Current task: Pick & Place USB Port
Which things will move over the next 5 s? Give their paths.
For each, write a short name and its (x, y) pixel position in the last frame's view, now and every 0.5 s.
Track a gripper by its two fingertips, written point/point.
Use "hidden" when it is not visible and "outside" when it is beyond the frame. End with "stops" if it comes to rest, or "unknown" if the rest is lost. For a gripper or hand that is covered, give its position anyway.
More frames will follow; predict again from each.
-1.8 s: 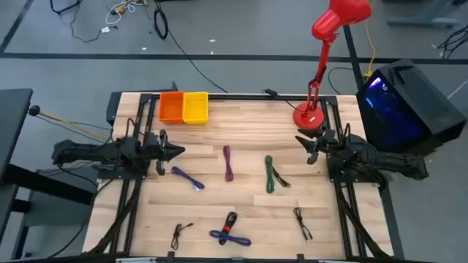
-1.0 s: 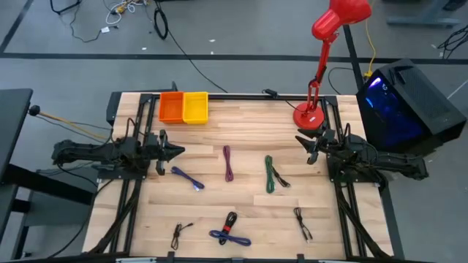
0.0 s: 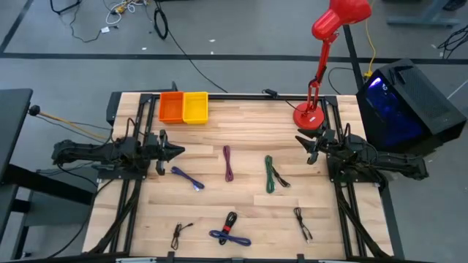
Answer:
robot's left gripper: (185, 149)/(185, 150) (185, 148)/(185, 149) (182, 138)/(182, 139) (182, 138)/(182, 139) (182, 138)/(182, 139) stops
robot's right gripper: (295, 136)/(298, 130) (296, 134)/(299, 128) (299, 131)/(301, 125) (304, 138)/(303, 132) (277, 158)/(277, 153) (281, 169)/(283, 164) (283, 176)/(285, 171) (282, 180)/(283, 175) (281, 176)/(282, 171) (277, 175)/(278, 171) (280, 181)/(281, 176)

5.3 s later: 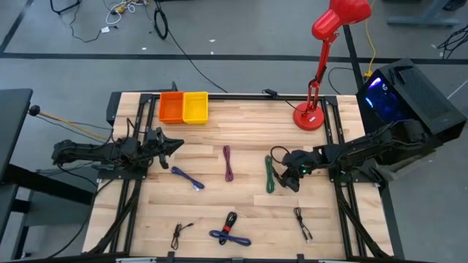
black USB cable: (279, 177) (277, 177) (264, 155) (239, 141) (216, 137) (213, 138) (212, 140) (212, 141) (209, 137) (193, 124) (170, 108)
robot's left gripper: (184, 141)/(184, 142) (184, 141)/(184, 142) (184, 141)/(184, 142) (182, 140)/(182, 141) (188, 144)/(188, 145) (195, 141)/(195, 146) (217, 142)/(217, 152) (221, 143)/(221, 146) (220, 142)/(220, 144) (197, 125)/(198, 126) (171, 108)/(172, 109)
robot's right gripper: (280, 181)/(281, 177) (281, 178)/(281, 177) (272, 160)/(272, 160) (244, 137)/(244, 137) (221, 139)/(221, 139) (219, 142)/(219, 142) (219, 145)/(219, 145) (219, 146)/(219, 146) (219, 146)/(219, 144) (225, 144)/(225, 137) (226, 153)/(225, 147)

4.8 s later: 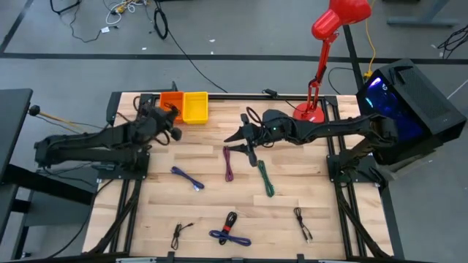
green cord bundle: (265, 178) (265, 178) (265, 178) (265, 178) (265, 178) (265, 178) (265, 178) (265, 178) (265, 178) (265, 178) (260, 169)
robot's left gripper: (176, 110)/(177, 111) (167, 106)/(169, 107) (170, 108)/(172, 108) (171, 109)/(172, 109) (168, 105)/(176, 107) (188, 113)/(193, 117) (204, 148)/(205, 156) (204, 158)/(206, 167) stops
robot's right gripper: (226, 149)/(225, 142) (226, 159)/(224, 152) (227, 167)/(225, 160) (227, 169)/(225, 162) (229, 171)/(227, 164) (230, 164)/(229, 157) (241, 159)/(241, 153) (261, 173)/(263, 168) (269, 183)/(271, 178) (268, 185)/(271, 180) (270, 181)/(271, 180)

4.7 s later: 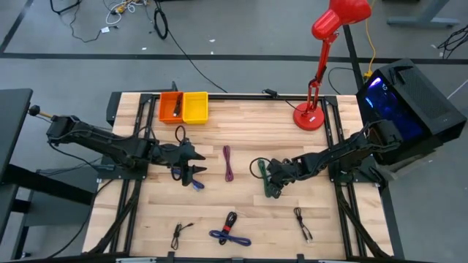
green cord bundle: (265, 178) (257, 164) (249, 149) (234, 141) (224, 143) (222, 144) (223, 143) (214, 129) (199, 105) (190, 98) (191, 100)
robot's left gripper: (205, 159)/(207, 168) (205, 158)/(207, 168) (207, 156)/(209, 165) (215, 138)/(216, 149) (217, 134)/(217, 145) (222, 136)/(221, 147) (222, 141)/(222, 142) (221, 136)/(221, 137) (199, 102)/(200, 102) (189, 93)/(189, 94) (192, 98)/(193, 99)
robot's right gripper: (268, 184)/(270, 180) (269, 180)/(269, 180) (262, 162)/(262, 162) (240, 144)/(240, 144) (229, 147)/(229, 147) (229, 146)/(229, 146) (229, 146)/(229, 146) (232, 142)/(232, 139) (232, 144)/(233, 138) (231, 148)/(232, 143) (227, 151)/(228, 146)

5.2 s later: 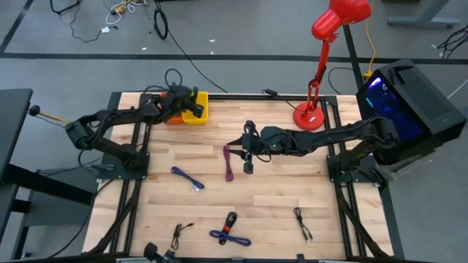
robot's left gripper: (195, 98)/(196, 98) (196, 100)/(197, 101) (196, 101)/(200, 103) (205, 107)/(209, 110) (205, 155)/(205, 159) (191, 178)/(189, 183) (191, 172)/(189, 179) (191, 173)/(189, 180) (190, 174)/(188, 180) (189, 176)/(189, 178) (193, 171)/(193, 172)
robot's right gripper: (227, 151)/(227, 145) (228, 151)/(228, 145) (228, 151)/(228, 145) (233, 156)/(233, 150) (239, 161)/(240, 156) stops

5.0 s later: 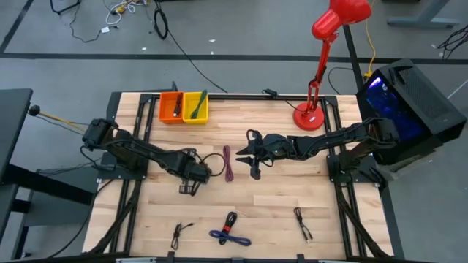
blue cord bundle: hidden hidden (187, 105) (189, 99) (192, 93) (193, 92) (193, 95) (194, 100) stops
robot's left gripper: (193, 171)/(193, 172) (193, 137)/(194, 138) (186, 92)/(187, 92) (194, 84)/(195, 85) (194, 89)/(195, 89) (193, 94)/(194, 94) (193, 96)/(194, 97) (192, 98)/(194, 99) (192, 98)/(196, 100) (214, 132)/(216, 136) (214, 150)/(217, 153)

